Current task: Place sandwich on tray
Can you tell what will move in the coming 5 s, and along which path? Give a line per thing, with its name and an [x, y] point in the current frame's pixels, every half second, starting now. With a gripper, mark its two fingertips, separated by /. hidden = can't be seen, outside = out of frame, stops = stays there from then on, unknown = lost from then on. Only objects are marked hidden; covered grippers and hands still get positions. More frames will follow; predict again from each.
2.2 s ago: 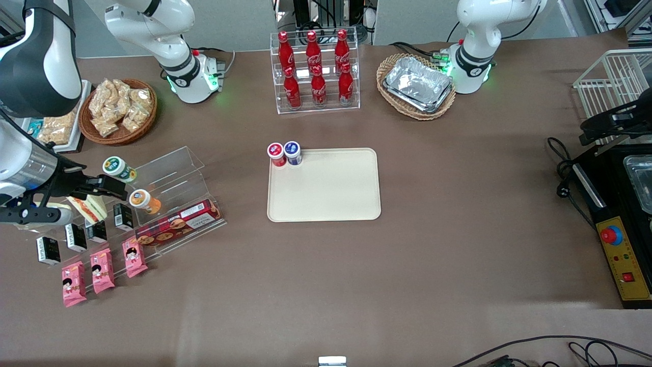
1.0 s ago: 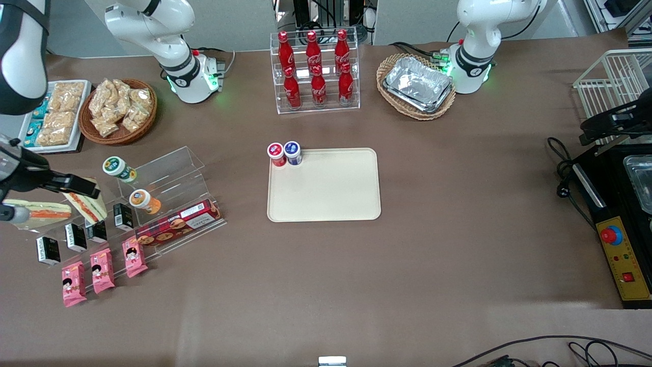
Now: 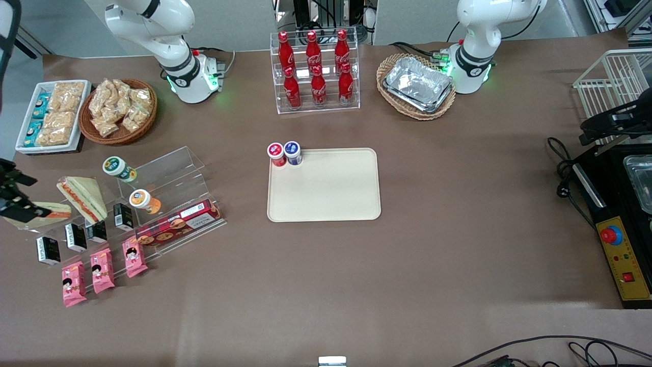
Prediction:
gripper: [34, 185]/[46, 214] [7, 188]/[21, 217] outside/[1, 221] [4, 199]/[17, 224] [8, 197]/[20, 222] [6, 198]/[19, 222] outside/[7, 219] [7, 196]/[14, 221] [12, 196]/[18, 220] [14, 204]/[21, 227] [15, 206]/[23, 224]

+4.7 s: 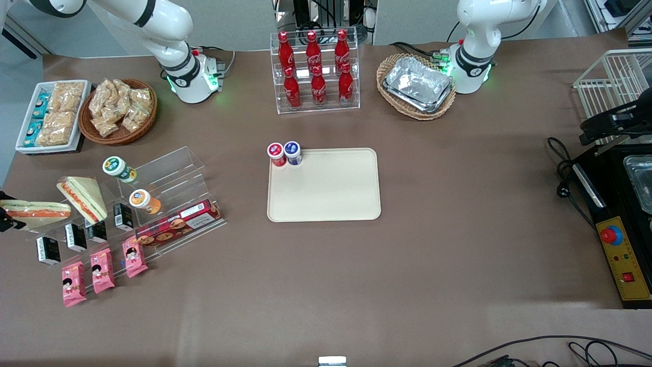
wrapped triangular sandwich: [36, 213] [34, 215] [32, 217] [31, 222] [30, 230] [66, 237] [140, 237] [228, 224] [271, 212] [311, 199] [319, 199]
gripper: [14, 204]/[22, 226] [15, 207]/[23, 223] [14, 211]/[21, 220] [4, 217]/[11, 222] [4, 229]/[16, 229] [32, 240]/[45, 233] [122, 242]/[130, 230] [216, 223]/[217, 211] [297, 202]/[294, 192] [318, 198]/[314, 189] [326, 199]/[321, 191]

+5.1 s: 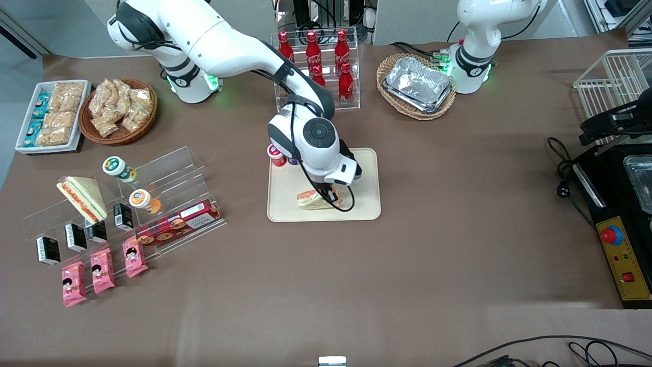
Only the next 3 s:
gripper: [326, 199]/[322, 191] [326, 200]/[320, 191] [329, 208]/[320, 185] [292, 221]/[294, 191] [178, 221]/[205, 190] [59, 223]/[100, 201] [28, 196]/[68, 196]

